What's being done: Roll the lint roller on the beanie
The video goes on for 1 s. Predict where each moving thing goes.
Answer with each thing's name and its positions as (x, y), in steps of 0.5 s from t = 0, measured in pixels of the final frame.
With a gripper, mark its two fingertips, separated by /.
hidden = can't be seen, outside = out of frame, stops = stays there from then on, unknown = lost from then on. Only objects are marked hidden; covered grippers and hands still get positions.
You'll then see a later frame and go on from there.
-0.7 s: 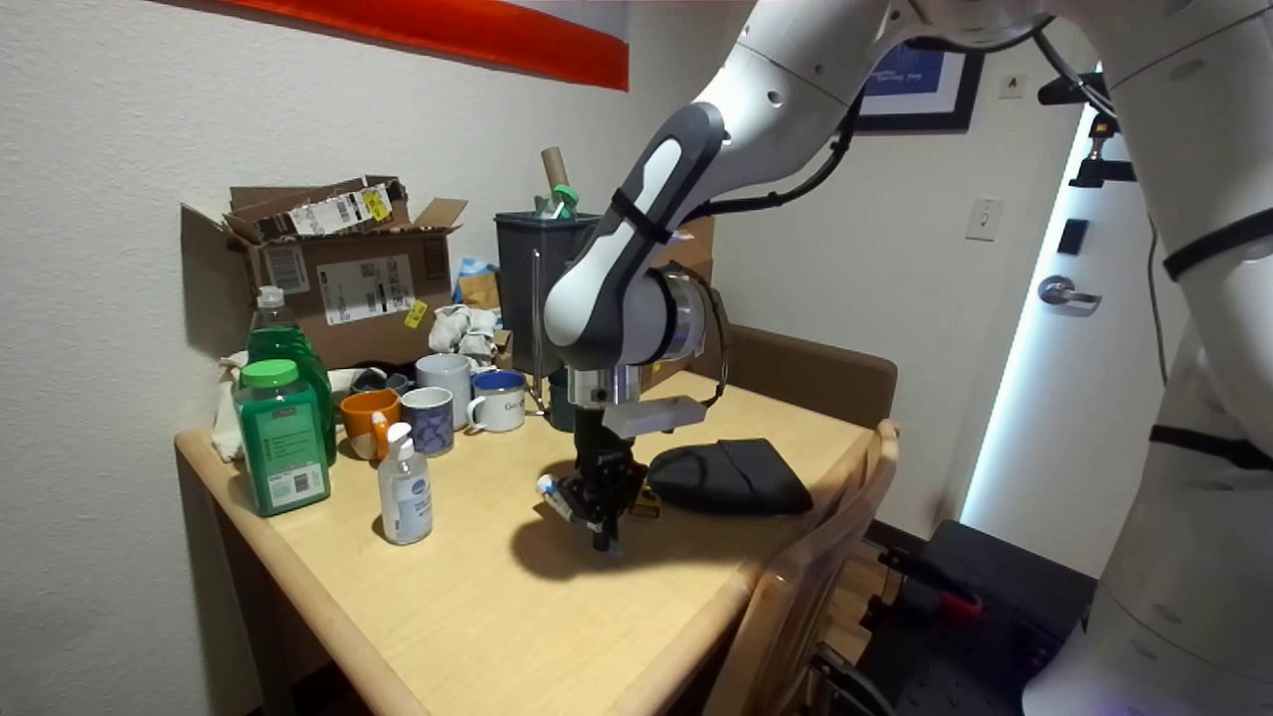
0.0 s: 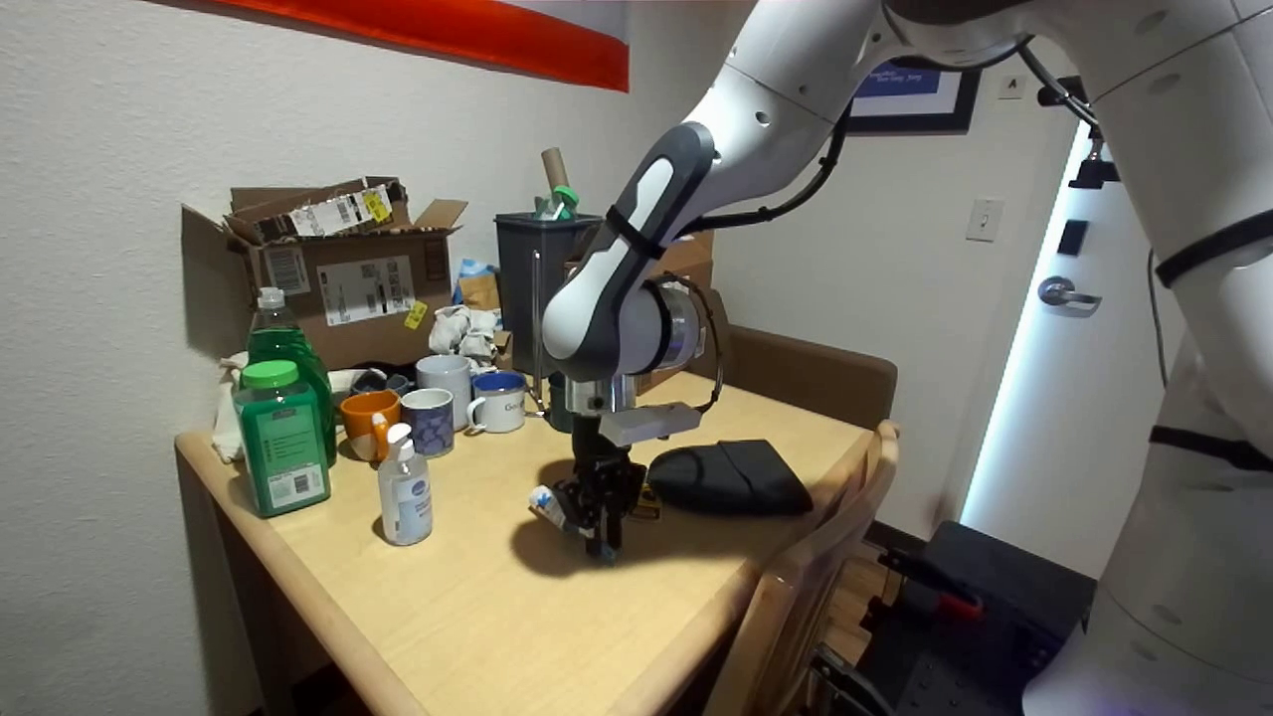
gripper: (612, 544)/(595, 552) (631, 518)/(588, 539) (642, 504)/(594, 526)

